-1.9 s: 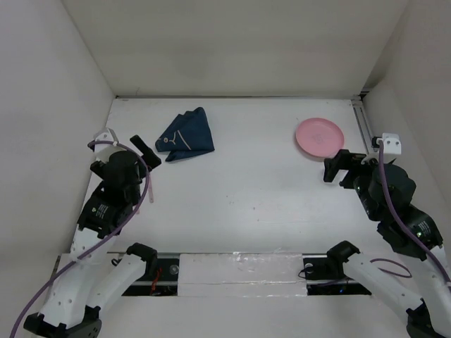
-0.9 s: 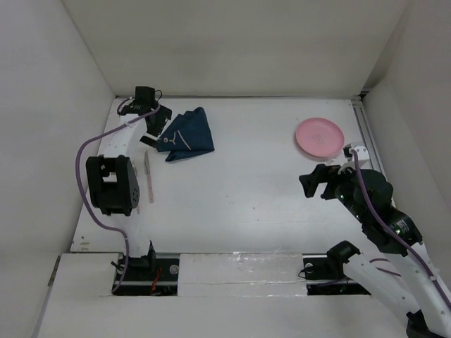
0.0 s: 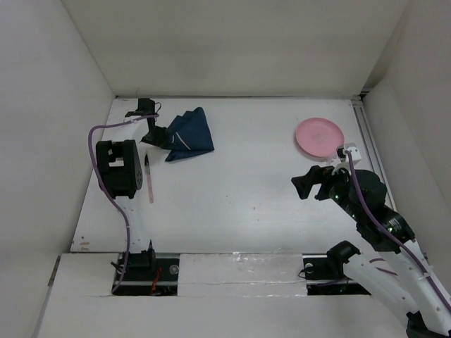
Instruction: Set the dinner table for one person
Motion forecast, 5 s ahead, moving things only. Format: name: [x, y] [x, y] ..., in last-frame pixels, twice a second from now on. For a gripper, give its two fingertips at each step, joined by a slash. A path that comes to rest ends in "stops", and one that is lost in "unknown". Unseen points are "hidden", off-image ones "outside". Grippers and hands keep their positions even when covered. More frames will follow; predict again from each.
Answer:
dark blue placemat: [189, 136] [181, 120] [215, 144] [231, 156] [233, 158] [233, 158] [230, 160] [226, 167] [214, 185] [211, 195] [211, 195]
robot's left gripper: [166, 146]/[167, 144] [178, 93]/[179, 92] [229, 127]/[230, 126] [243, 169]/[266, 162] [196, 154]/[217, 138] [184, 157]/[208, 144] [179, 169]/[204, 158] [172, 175]/[193, 157] [160, 181]/[179, 161] [174, 197]/[192, 179] [180, 209]/[197, 190]
robot's right gripper: [292, 177]/[315, 173] [291, 177]/[313, 173] [291, 175]/[314, 173] [304, 169]/[327, 173] [274, 162]/[296, 160] [253, 146]/[268, 145] [249, 149]/[249, 149] [216, 172]/[216, 172] [209, 232]/[209, 220] [218, 197]/[232, 180] [207, 168]/[217, 153]

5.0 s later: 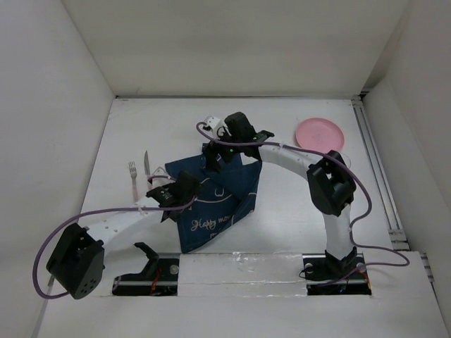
dark blue placemat: [211, 195] [211, 195] [211, 195] [223, 189] [234, 183] [238, 168] [241, 150] [242, 151] [242, 153] [241, 156] [239, 159]
robot's left gripper: [180, 209]/[197, 190] [181, 212]/[199, 195] [181, 212]/[199, 195] [181, 212]/[199, 195] [186, 202]/[205, 186] [184, 177]/[200, 162] [191, 154]/[206, 139] [183, 147]/[199, 130] [166, 148]/[184, 128] [158, 159]/[178, 140] [157, 164]/[179, 147]
robot's right gripper: [207, 168]/[217, 153] [212, 181]/[220, 169] [218, 173]/[218, 173] [271, 154]/[281, 154] [246, 169]/[267, 167] [244, 172]/[265, 173] [246, 150]/[267, 153] [249, 149]/[269, 152] [249, 156]/[270, 157] [247, 164]/[268, 163] [245, 164]/[266, 162]

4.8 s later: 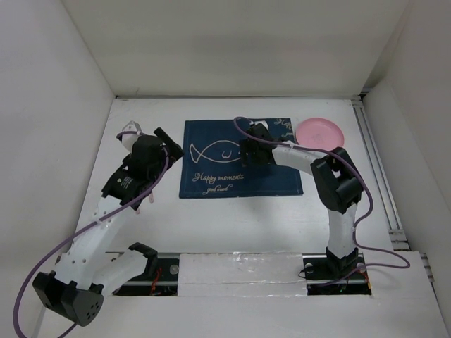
pink plate: [319, 137] [319, 137] [319, 137] [319, 137] [319, 137] [319, 137] [320, 138] [317, 128] [310, 111] [245, 131] [244, 152]
robot's left gripper: [157, 163]/[178, 146] [159, 164]/[180, 148] [162, 167]/[184, 152] [178, 181]/[199, 168] [184, 187]/[204, 174] [186, 189]/[206, 176] [184, 188]/[204, 174] [179, 173]/[200, 159] [166, 161]/[189, 147] [151, 162]/[177, 151] [151, 164]/[177, 153]
robot's right gripper: [246, 164]/[266, 162] [246, 167]/[267, 164] [258, 141]/[280, 140] [317, 125]/[338, 134] [334, 143]/[352, 155] [333, 147]/[349, 160] [337, 148]/[346, 155] [342, 144]/[342, 144] [330, 120]/[330, 120] [269, 128]/[269, 128] [265, 147]/[265, 147]

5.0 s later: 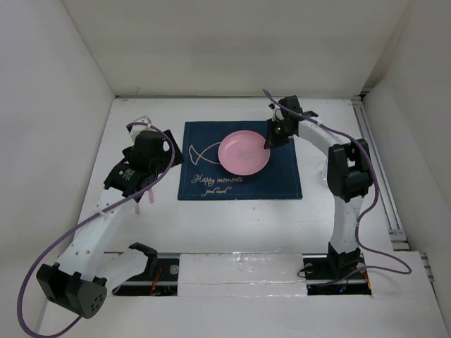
clear drinking glass: [335, 170] hidden hidden hidden [335, 170] [335, 170] [335, 171] [319, 147] [296, 121] [282, 123] [282, 123]
robot's right gripper: [265, 147]/[265, 147] [261, 152]/[261, 152] [260, 151]/[260, 151] [253, 146]/[270, 146] [299, 124]/[322, 128] [318, 155]/[340, 163] [323, 163]/[332, 166] [319, 143]/[319, 143] [281, 113]/[281, 113] [274, 117]/[276, 117] [265, 98]/[288, 97]

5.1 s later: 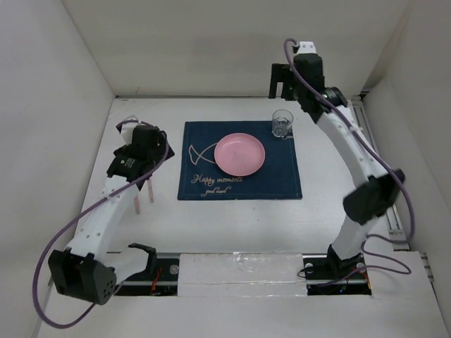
pink-handled knife: [149, 177] [149, 177] [149, 177] [152, 175] [177, 163] [257, 153] [276, 159] [288, 165] stops
robot's left gripper: [140, 165]/[164, 151] [138, 181]/[159, 167] [143, 187]/[160, 176] [155, 181]/[156, 180] [172, 164]/[173, 163] [267, 160]/[268, 160] [286, 168]/[287, 168] [289, 170]/[290, 169] [289, 172]/[290, 172] stops
robot's right gripper: [273, 88]/[299, 88] [263, 153]/[283, 152] [261, 147]/[279, 144] [267, 143]/[286, 140] [271, 142]/[289, 140] [301, 133]/[323, 137] [320, 136]/[344, 142] [320, 138]/[344, 144] stops

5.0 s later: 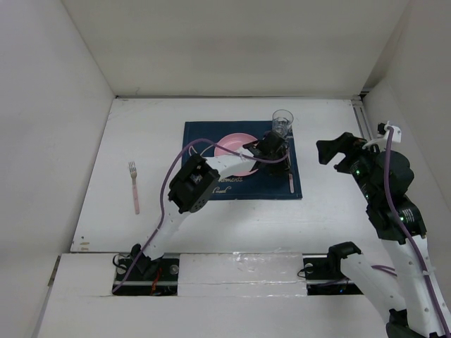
pink-handled fork: [135, 187] [135, 187] [135, 187] [135, 187] [138, 185] [152, 175] [186, 162] [194, 160] [192, 162] stops
robot's left gripper: [287, 174]/[292, 173] [261, 150]/[285, 143] [113, 180]/[129, 158] [129, 199]/[149, 183] [141, 192]/[146, 188] [151, 184]/[152, 183] [197, 163]/[198, 163] [195, 165]/[197, 165] [192, 168]/[193, 168] [191, 168]/[192, 168] [188, 170]/[194, 170]
robot's right gripper: [319, 140]/[343, 145] [319, 141]/[344, 145] [290, 158]/[310, 158] [293, 156]/[311, 157] [293, 156]/[312, 157] [294, 155]/[313, 156] [295, 155]/[313, 156] [293, 157]/[311, 158] stops

